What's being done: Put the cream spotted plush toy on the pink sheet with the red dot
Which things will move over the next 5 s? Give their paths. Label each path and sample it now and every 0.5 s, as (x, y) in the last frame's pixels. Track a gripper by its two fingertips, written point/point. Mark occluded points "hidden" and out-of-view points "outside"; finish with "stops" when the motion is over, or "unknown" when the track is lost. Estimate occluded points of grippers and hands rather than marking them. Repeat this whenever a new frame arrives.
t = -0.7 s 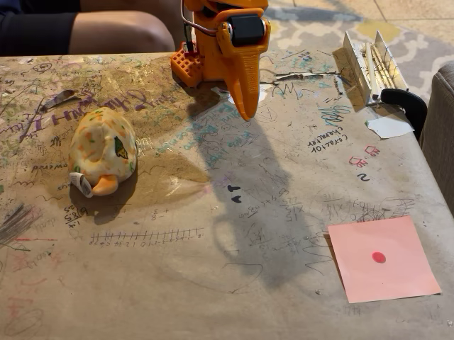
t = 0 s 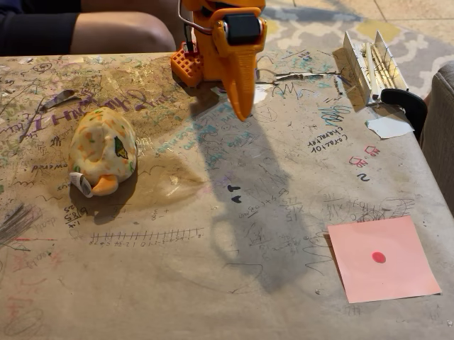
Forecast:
cream spotted plush toy: (103, 151) (103, 151) (103, 151) (103, 151) (102, 152) (102, 147) (103, 140) (135, 116) hidden (354, 101) (348, 143)
orange robot gripper: (243, 121)/(246, 117) (161, 125)/(174, 112) (79, 129)/(101, 106) (83, 140)/(101, 115) (86, 152)/(101, 123) (89, 151)/(100, 129) (95, 141)/(102, 130) (133, 107)/(137, 102) outside (363, 58)/(328, 65) (326, 56)/(291, 66)

